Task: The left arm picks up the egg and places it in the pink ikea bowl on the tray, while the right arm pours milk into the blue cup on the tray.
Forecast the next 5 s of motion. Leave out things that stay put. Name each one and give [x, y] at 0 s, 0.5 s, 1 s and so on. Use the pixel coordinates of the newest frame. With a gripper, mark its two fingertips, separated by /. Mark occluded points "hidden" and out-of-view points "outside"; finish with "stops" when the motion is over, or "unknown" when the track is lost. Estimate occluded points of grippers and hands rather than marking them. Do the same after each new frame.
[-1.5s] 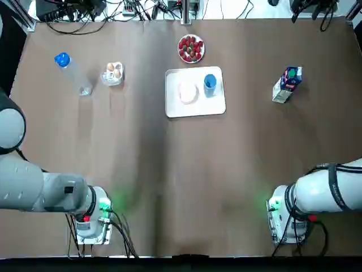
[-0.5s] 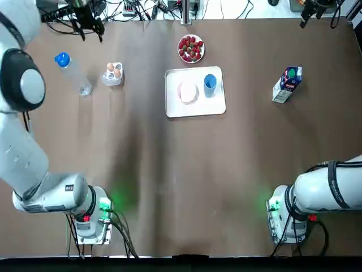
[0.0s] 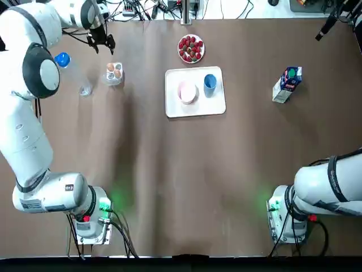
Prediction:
brown egg: [110, 67] [110, 67] [110, 67] [110, 67] [110, 67] [110, 67] [110, 66] [109, 64] [107, 61] [117, 62] [139, 65]
left gripper: [97, 53]/[113, 54] [99, 58]/[114, 59] [102, 64]/[115, 64] [104, 69]/[116, 68] [105, 68]/[116, 68] [106, 68]/[116, 67] [106, 67]/[115, 66] [105, 65]/[113, 64] [103, 62]/[112, 62] [113, 63]/[121, 62] [135, 66]/[143, 65]
right gripper: [317, 39]/[320, 37] [312, 52]/[316, 56] [306, 65]/[312, 75] [302, 75]/[307, 91] [299, 75]/[303, 93] [297, 75]/[298, 95] [295, 75]/[294, 97] [293, 76]/[292, 97] [291, 76]/[290, 97] [289, 76]/[288, 97] [287, 77]/[286, 97]

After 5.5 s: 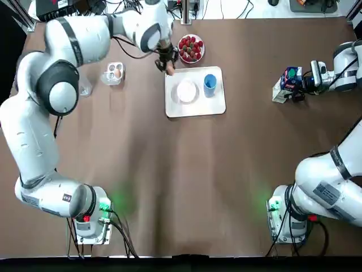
brown egg: [170, 70] [178, 79] [185, 88] [187, 89] stops
blue and white milk carton: [287, 84] [286, 84] [286, 83] [281, 71] [277, 60] [271, 52] [260, 55] [249, 58] [240, 62] [235, 64] [234, 64]
left gripper: [166, 72]/[174, 69] [173, 79]/[182, 73] [179, 87]/[191, 78] [152, 67]/[166, 62] [125, 48]/[142, 46] [103, 33]/[122, 34] [90, 29]/[109, 30] [77, 24]/[97, 25] [72, 23]/[93, 24] stops
right gripper: [286, 80]/[285, 96] [285, 80]/[284, 94] [284, 79]/[283, 92] [280, 67]/[280, 80] [275, 55]/[277, 68] [269, 48]/[272, 61] [260, 50]/[261, 63] [252, 52]/[251, 65] [243, 58]/[242, 70] [238, 60]/[236, 72] [237, 60]/[235, 72]

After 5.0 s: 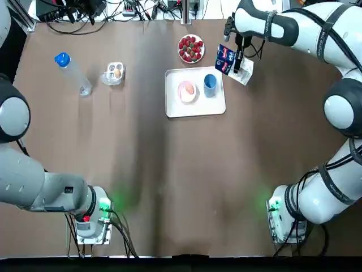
blue and white milk carton: [234, 64] [235, 64] [246, 57] [267, 52] [278, 58] [282, 67] [284, 75] [285, 81] [285, 84] stops
right gripper: [237, 60]/[235, 72] [238, 60]/[236, 72] [249, 53]/[248, 65] [268, 48]/[269, 60] [277, 54]/[279, 67] [280, 62]/[283, 75] [282, 70]/[283, 83] [283, 76]/[284, 89] [282, 79]/[284, 93] [283, 76]/[286, 95] [283, 75]/[286, 96]

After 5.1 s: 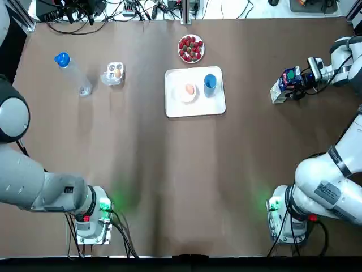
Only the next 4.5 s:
right gripper: [283, 75]/[286, 96] [286, 75]/[288, 95] [289, 72]/[293, 92] [293, 69]/[297, 88] [298, 65]/[302, 81] [301, 47]/[304, 56] [296, 32]/[296, 38] [284, 26]/[285, 29] [278, 21]/[292, 17] [281, 14]/[299, 11]

